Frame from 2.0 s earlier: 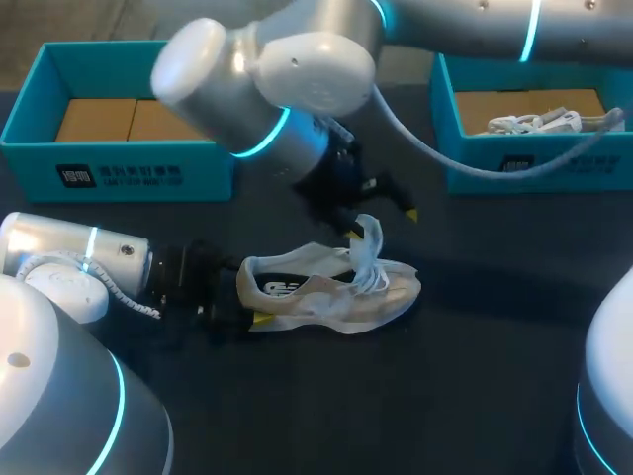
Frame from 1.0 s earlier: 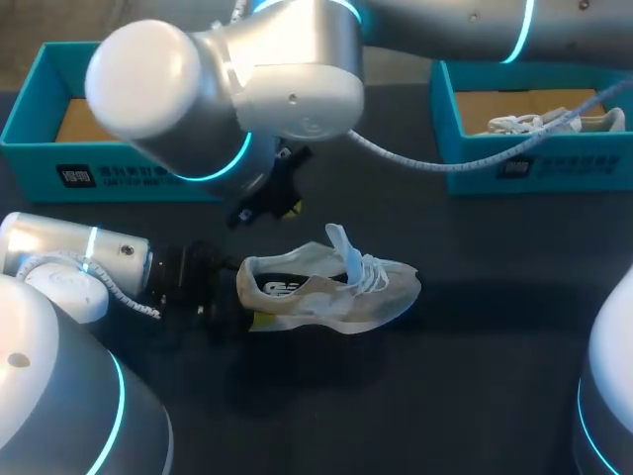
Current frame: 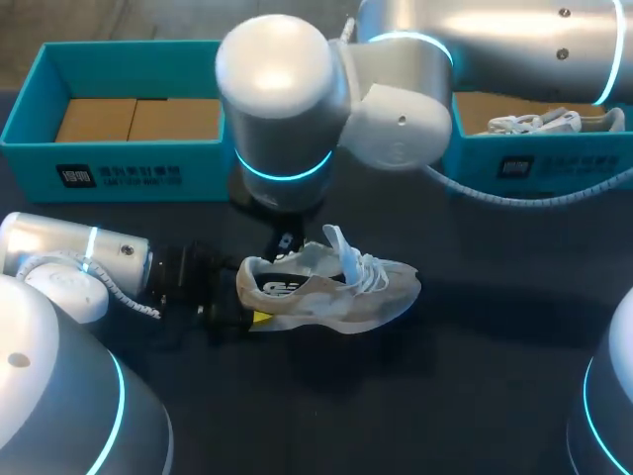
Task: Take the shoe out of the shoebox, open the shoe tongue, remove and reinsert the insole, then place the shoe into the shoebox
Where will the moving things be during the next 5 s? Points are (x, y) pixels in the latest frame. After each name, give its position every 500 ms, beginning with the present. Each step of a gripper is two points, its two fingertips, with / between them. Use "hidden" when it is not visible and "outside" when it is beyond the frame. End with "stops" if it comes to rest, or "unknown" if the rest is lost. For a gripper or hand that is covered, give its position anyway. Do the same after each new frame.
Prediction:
black insole with white logo: (329, 292) (329, 292) (329, 292) (329, 292) (329, 292) (329, 292) (329, 292) (329, 291) (326, 284) (312, 272) (301, 266)
robot's right gripper: (297, 247)/(297, 247) (300, 265)/(300, 265) (297, 267)/(297, 267) (303, 275)/(303, 275) (305, 290)/(308, 283) (305, 292)/(310, 274) (308, 297)/(311, 285) (312, 293)/(312, 293) (322, 271)/(322, 271) (305, 250)/(305, 250) (290, 245)/(290, 244)

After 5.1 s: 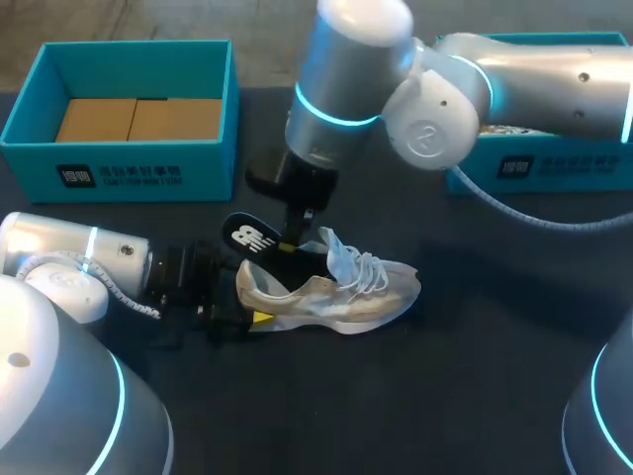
black insole with white logo: (299, 265) (299, 265) (299, 265) (299, 265) (298, 265) (293, 261) (276, 235) (258, 208) (251, 194) (248, 172) (250, 161)
robot's right gripper: (287, 247)/(289, 241) (295, 245)/(300, 219) (291, 244)/(293, 226) (283, 256)/(285, 244) (272, 260)/(273, 252) (263, 248)/(263, 247) (243, 205)/(243, 204) (218, 172)/(218, 171) (218, 171)/(218, 170) (213, 142)/(213, 142) (214, 113)/(214, 112)

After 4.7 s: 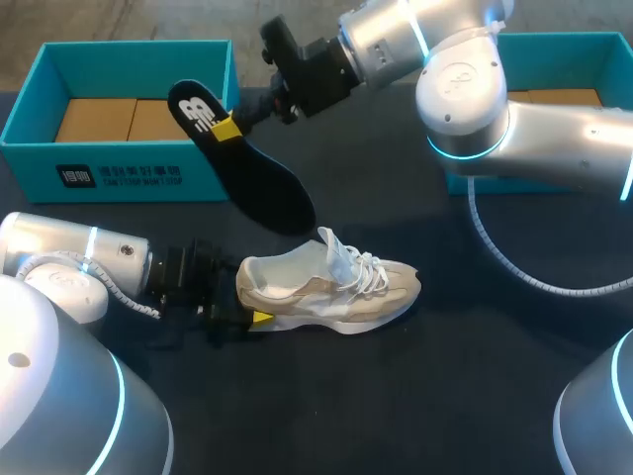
black insole with white logo: (246, 163) (253, 160) (259, 157) (266, 153) (283, 156) (292, 149) (333, 135) (357, 147) (372, 164) (370, 177) (368, 176)
robot's right gripper: (215, 134)/(215, 133) (216, 103)/(217, 102) (230, 98)/(230, 98) (244, 100)/(245, 101) (262, 105)/(262, 105) (274, 92)/(274, 92) (316, 73)/(317, 74) (344, 80)/(345, 81) (358, 94)/(359, 95) (354, 109)/(354, 109) (352, 114)/(352, 114)

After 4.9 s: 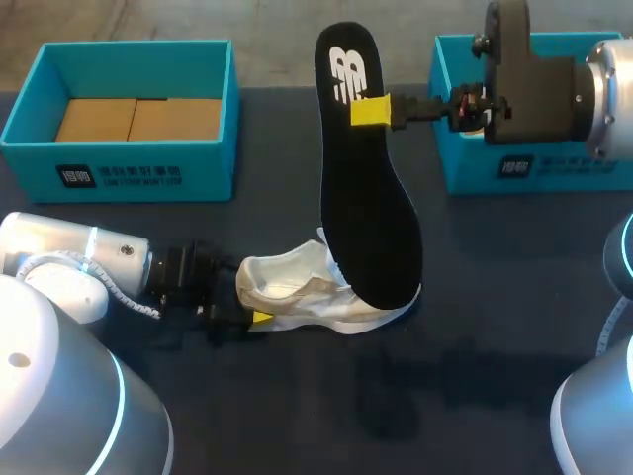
robot's left gripper: (273, 277)/(272, 315) (273, 277)/(272, 315) (273, 277)/(272, 315) (271, 272)/(269, 315) (251, 263)/(250, 307) (244, 260)/(238, 303) (234, 253)/(230, 296) (231, 243)/(223, 287) (233, 242)/(225, 285) (245, 239)/(237, 281) (251, 237)/(244, 279)

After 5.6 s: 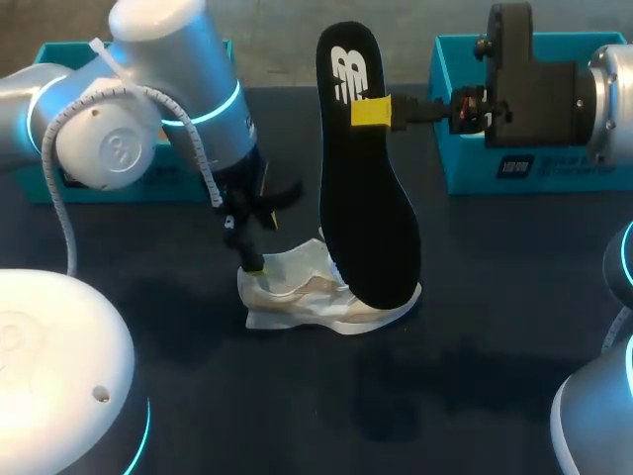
beige and white sneaker: (327, 292) (327, 292) (327, 292) (319, 286) (299, 272) (290, 266) (291, 264) (314, 254) (331, 260) (332, 269) (331, 273)
robot's left gripper: (269, 230)/(263, 273) (298, 232)/(296, 273) (315, 245)/(311, 273) (318, 266)/(317, 269) (300, 252)/(298, 253) (294, 247)/(292, 247) (300, 246)/(298, 246) (328, 237)/(325, 237) (345, 248)/(343, 247) (348, 259)/(346, 258) (375, 249)/(342, 240)

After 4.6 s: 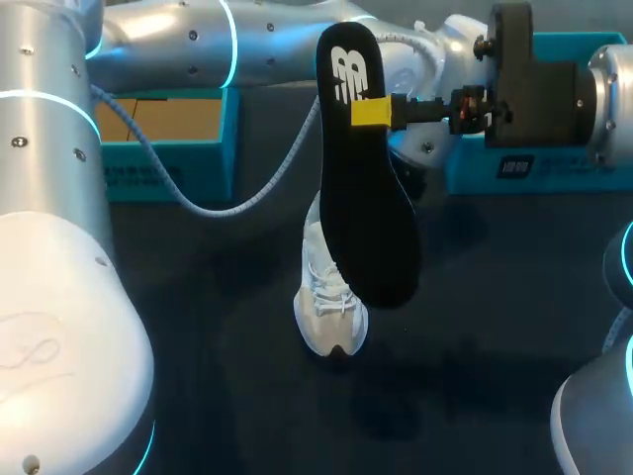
black insole with white logo: (367, 176) (367, 176) (367, 176) (385, 156) (413, 132) (468, 108) (483, 97) (473, 103) (481, 112) (475, 59) (439, 46)
robot's left gripper: (350, 261)/(345, 259) (381, 238)/(340, 228) (368, 206)/(315, 201) (379, 192)/(325, 194) (384, 131)/(329, 150) (385, 87)/(336, 123) (375, 61)/(339, 110) (371, 44)/(349, 99) (373, 39)/(362, 96) (373, 53)/(371, 108) (381, 55)/(379, 107)
robot's right gripper: (352, 115)/(352, 115) (352, 115)/(352, 115) (352, 115)/(352, 115) (356, 109)/(356, 110) (402, 61)/(402, 62) (461, 33)/(461, 35) (479, 39)/(479, 41) (471, 43)/(471, 44) (483, 52)/(483, 53) (468, 13)/(468, 15) (424, 11)/(424, 13)

